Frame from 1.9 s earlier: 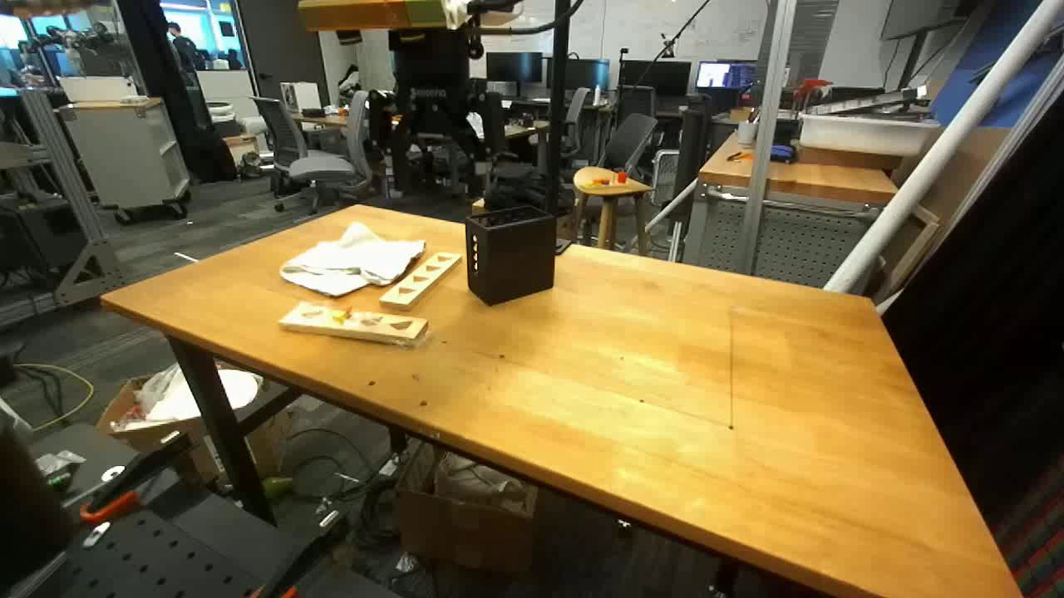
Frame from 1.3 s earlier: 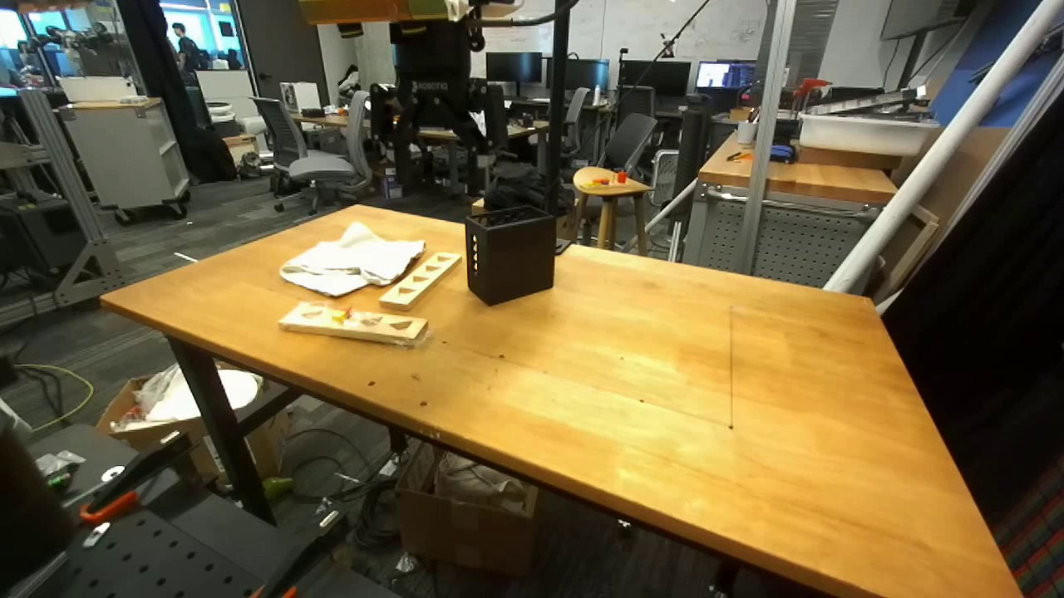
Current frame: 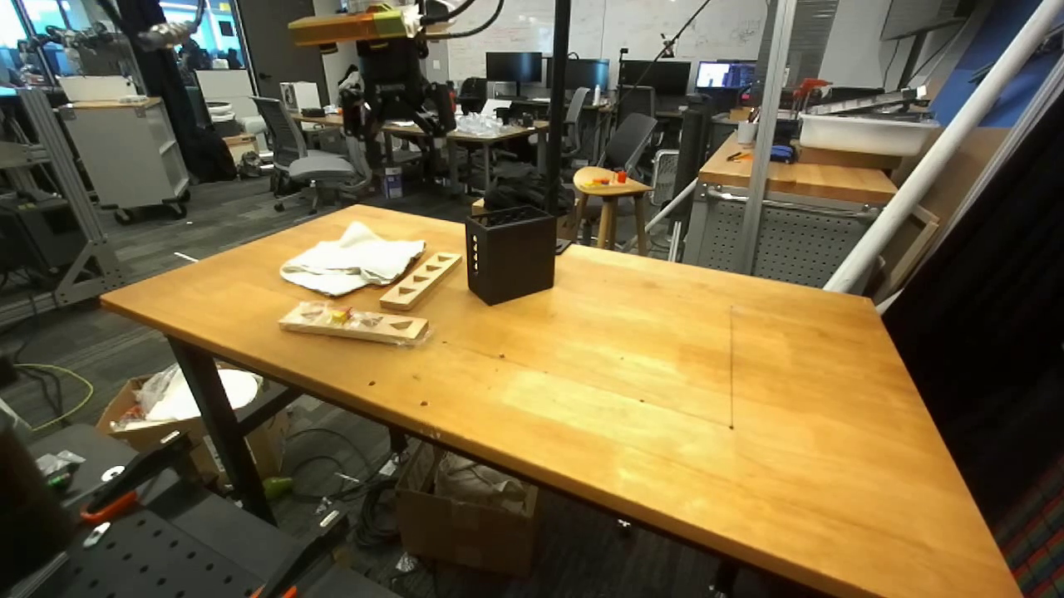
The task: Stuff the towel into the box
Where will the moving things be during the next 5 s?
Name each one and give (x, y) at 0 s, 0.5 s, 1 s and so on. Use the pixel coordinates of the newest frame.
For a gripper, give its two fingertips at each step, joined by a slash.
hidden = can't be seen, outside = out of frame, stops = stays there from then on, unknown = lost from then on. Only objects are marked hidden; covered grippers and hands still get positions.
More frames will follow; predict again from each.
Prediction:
white towel: (351, 261) (351, 261) (351, 261) (351, 261) (349, 263) (349, 264) (354, 265) (379, 254) (429, 213) (465, 192) (489, 190)
gripper: (436, 167)/(380, 170) (434, 161)/(384, 165) (412, 192)/(367, 193) (402, 228)/(358, 224) (399, 263)/(356, 257) (393, 272)/(356, 265) (382, 269)/(371, 266) (395, 250)/(395, 250) (435, 202)/(434, 201) (496, 163)/(494, 163) (522, 157)/(520, 157)

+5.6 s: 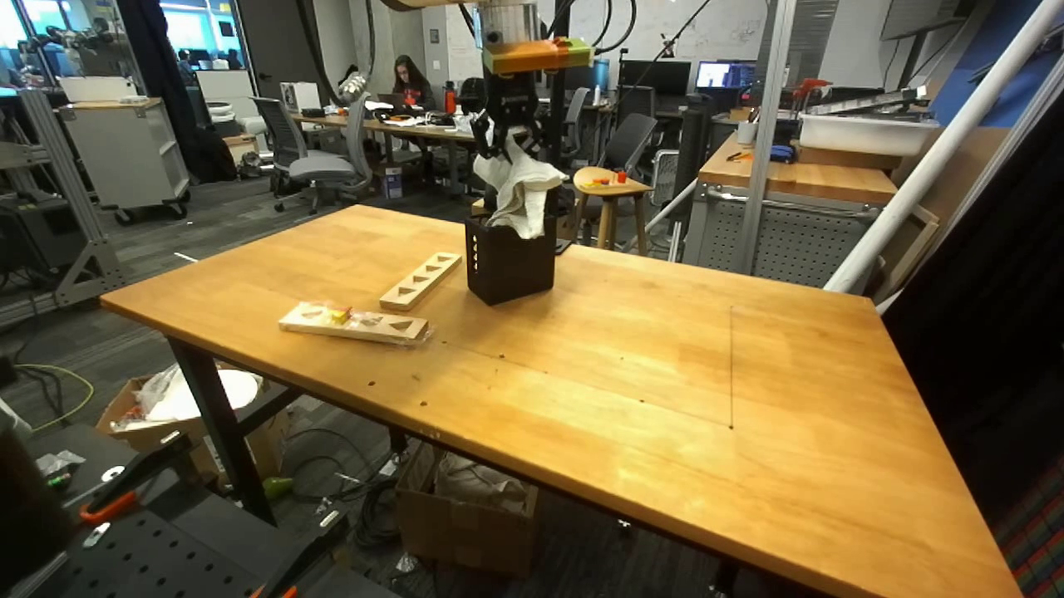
white towel: (519, 188) (523, 213) (527, 229) (530, 226) (532, 204) (525, 204) (517, 203) (513, 207) (517, 220) stops
gripper: (519, 176)/(517, 176) (516, 213)/(515, 213) (516, 227)/(515, 228) (519, 228)/(518, 228) (535, 196)/(534, 196) (542, 183)/(541, 183) (528, 193)/(527, 193) (501, 201)/(500, 201) (502, 229)/(501, 229) (500, 241)/(499, 241) (499, 245)/(498, 245)

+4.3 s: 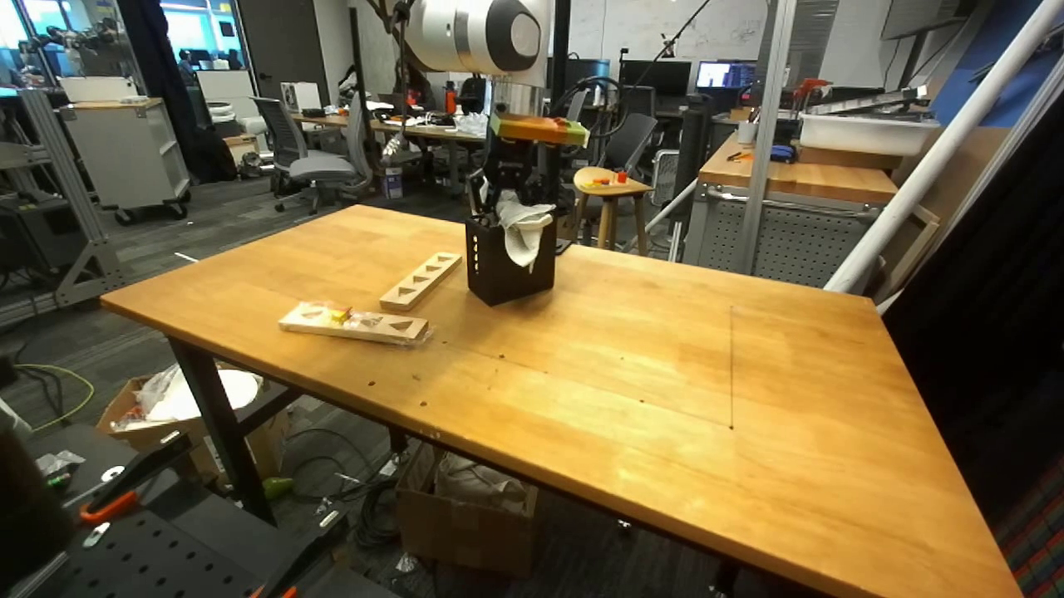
gripper: (503, 235)/(502, 235) (499, 245)/(498, 245) (503, 244)/(496, 244) (529, 217)/(494, 218) (535, 197)/(498, 201) (534, 191)/(526, 192) (527, 188)/(524, 188) (519, 200)/(518, 200) (518, 218)/(516, 219) (521, 232)/(519, 232) (523, 245)/(521, 245)

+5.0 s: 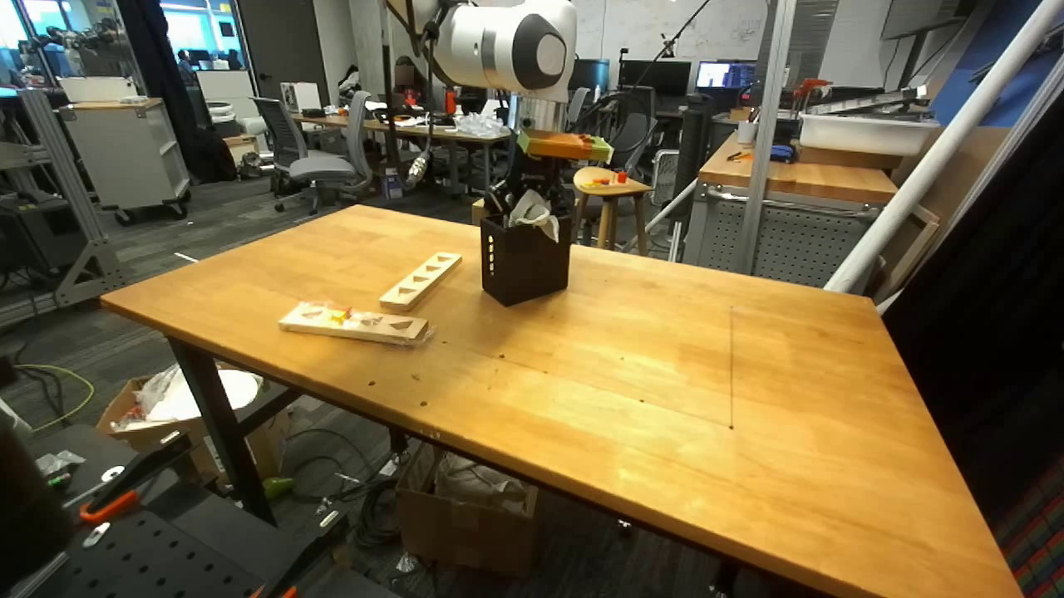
gripper: (523, 245)/(521, 245) (523, 253)/(522, 253) (523, 249)/(522, 249) (524, 230)/(523, 230) (522, 207)/(520, 207) (512, 177)/(511, 178) (511, 185)/(510, 185) (519, 199)/(518, 199) (525, 207)/(524, 207) (526, 210)/(524, 210) (529, 223)/(528, 223)

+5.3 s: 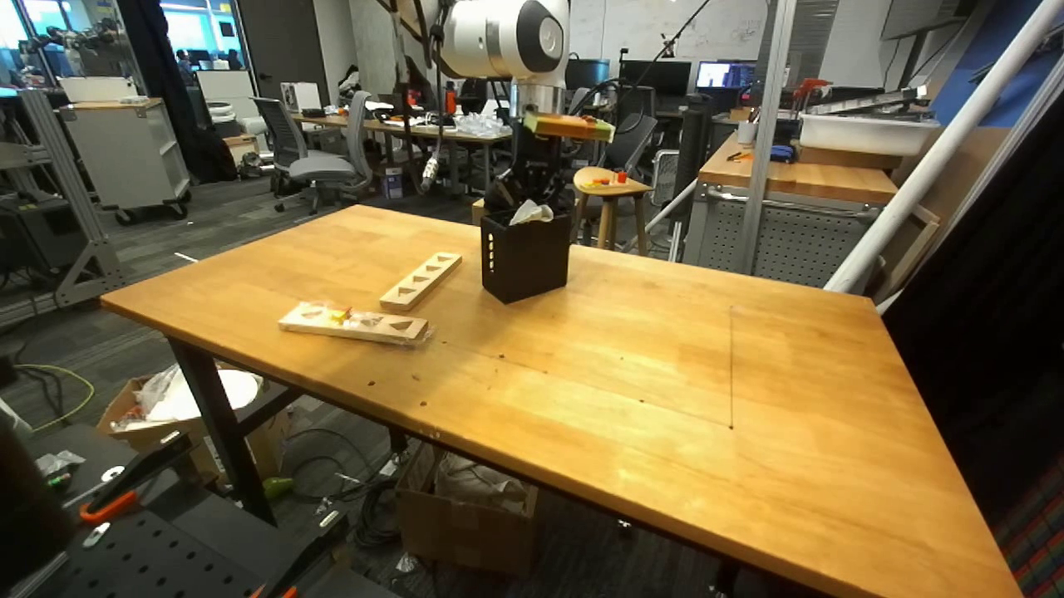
gripper: (531, 233)/(530, 233) (531, 241)/(530, 241) (530, 246)/(529, 246) (530, 251)/(529, 251) (535, 246)/(533, 246) (545, 231)/(544, 231) (575, 190)/(573, 190) (566, 197)/(565, 198) (545, 216)/(543, 216) (528, 223)/(527, 223) (522, 227)/(521, 227)

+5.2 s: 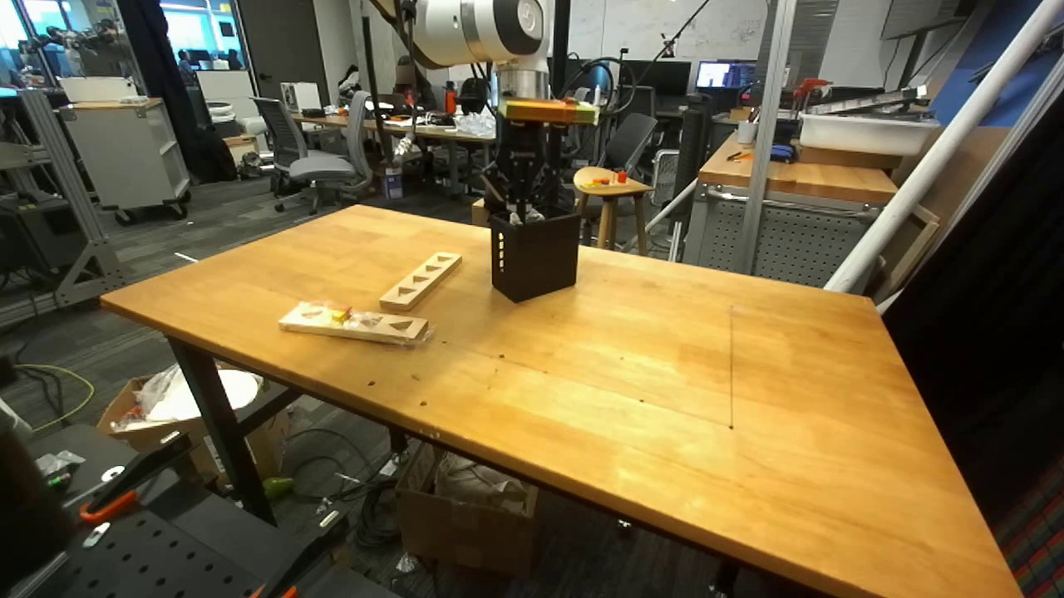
gripper: (522, 228)/(520, 228) (524, 232)/(523, 232) (530, 235)/(529, 235) (536, 235)/(535, 235) (541, 242)/(540, 242) (544, 250)/(543, 250) (543, 252)/(541, 252) (543, 247)/(542, 247) (555, 231)/(554, 231) (550, 220)/(549, 220) (533, 203)/(532, 203)

